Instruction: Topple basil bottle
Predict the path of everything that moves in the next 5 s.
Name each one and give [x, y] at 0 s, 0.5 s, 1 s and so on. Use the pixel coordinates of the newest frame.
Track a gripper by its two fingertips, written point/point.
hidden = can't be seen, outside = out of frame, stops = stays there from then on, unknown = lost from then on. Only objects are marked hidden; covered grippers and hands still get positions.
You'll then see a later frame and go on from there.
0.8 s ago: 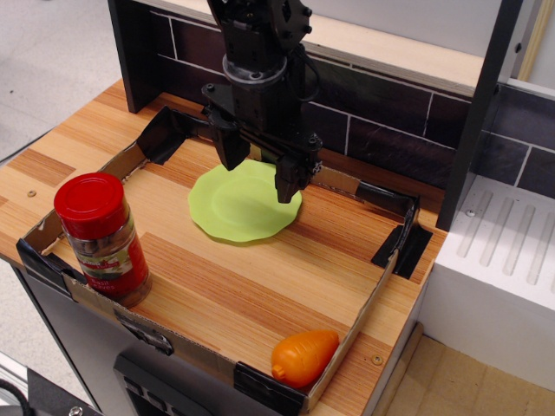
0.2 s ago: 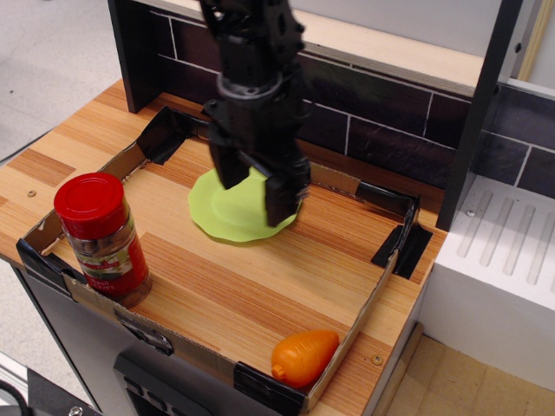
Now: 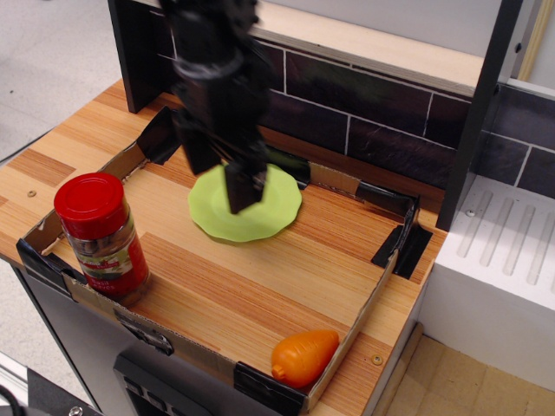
basil bottle with red cap: [104, 241] [104, 241] [104, 241] [104, 241] [100, 242] [97, 239] [99, 233] [121, 234] [139, 246] [150, 270] [153, 276]
black robot gripper: [203, 172]/[243, 210] [167, 164]/[203, 205] [138, 170]/[169, 216] [111, 177]/[140, 226] [91, 179]/[117, 229] [86, 179]/[106, 229] [100, 178]/[110, 230] [152, 190]/[161, 245] [196, 214]/[203, 270] [228, 236]/[238, 290] [222, 219]/[240, 272]

